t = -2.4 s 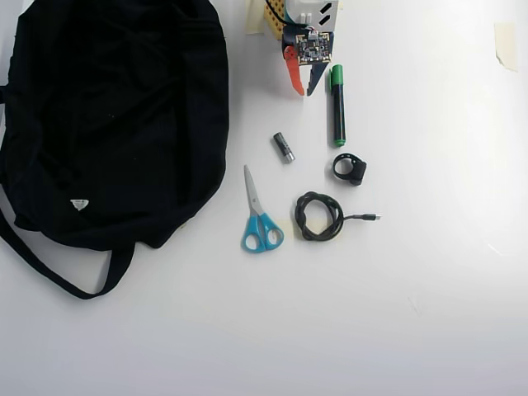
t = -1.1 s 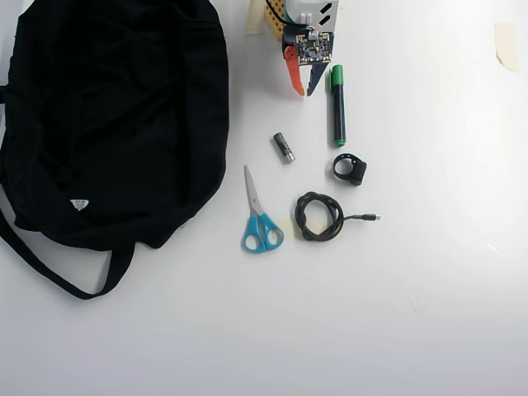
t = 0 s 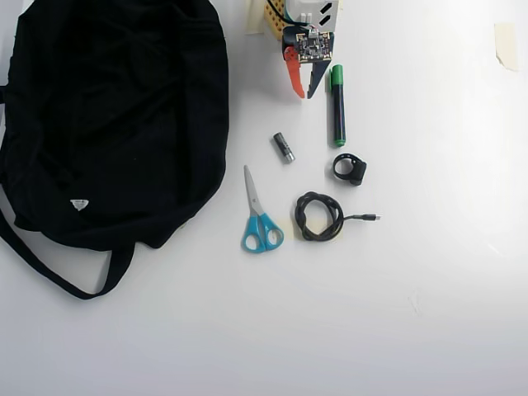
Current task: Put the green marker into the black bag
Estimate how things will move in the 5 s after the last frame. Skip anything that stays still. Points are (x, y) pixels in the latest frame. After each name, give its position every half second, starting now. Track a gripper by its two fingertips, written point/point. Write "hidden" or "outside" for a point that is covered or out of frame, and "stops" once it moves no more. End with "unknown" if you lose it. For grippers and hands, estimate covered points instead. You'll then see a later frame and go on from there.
gripper: (307, 109)/(307, 109) (316, 134)/(316, 134) (330, 178)/(331, 178) (342, 215)/(342, 215) (343, 220)/(343, 220) (347, 221)/(347, 221) (348, 179)/(348, 179) (342, 140)/(342, 140) (337, 117)/(337, 117) (350, 107)/(350, 107) (359, 93)/(366, 87)

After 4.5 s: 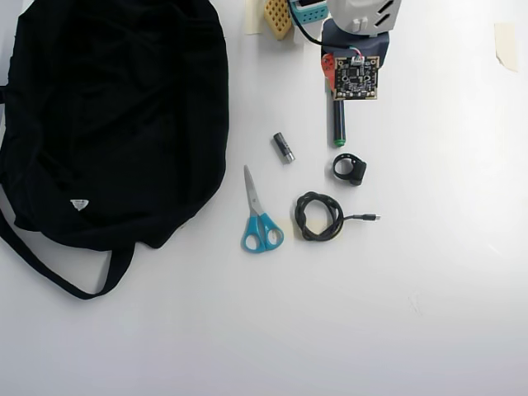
gripper: (350, 107)/(350, 107) (359, 93)/(366, 87) (356, 93)/(373, 79) (358, 103)/(376, 90) (352, 102)/(371, 86) (356, 110)/(376, 93) (359, 118)/(379, 101) (351, 119)/(371, 103) (349, 120)/(356, 114) stops

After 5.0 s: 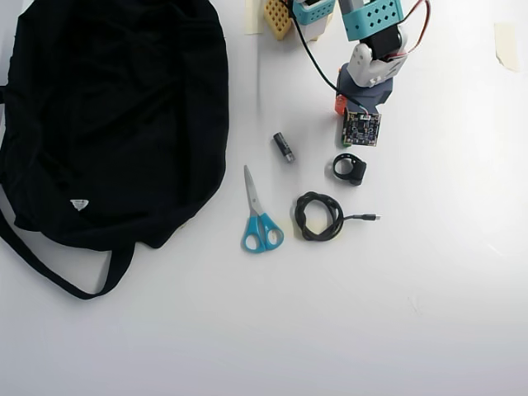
green marker: (347, 105) (348, 95) (355, 95) (328, 105) (253, 101) (156, 64) (116, 60) (120, 81) stops
gripper: (351, 120)/(355, 116) (351, 110)/(356, 107) (359, 109)/(363, 105) (331, 126)/(336, 123) (264, 131)/(269, 130) (153, 84)/(159, 87) (143, 91)/(159, 100) (284, 99)/(284, 99) (318, 85)/(318, 85) (321, 91)/(321, 91) (314, 96)/(314, 96)

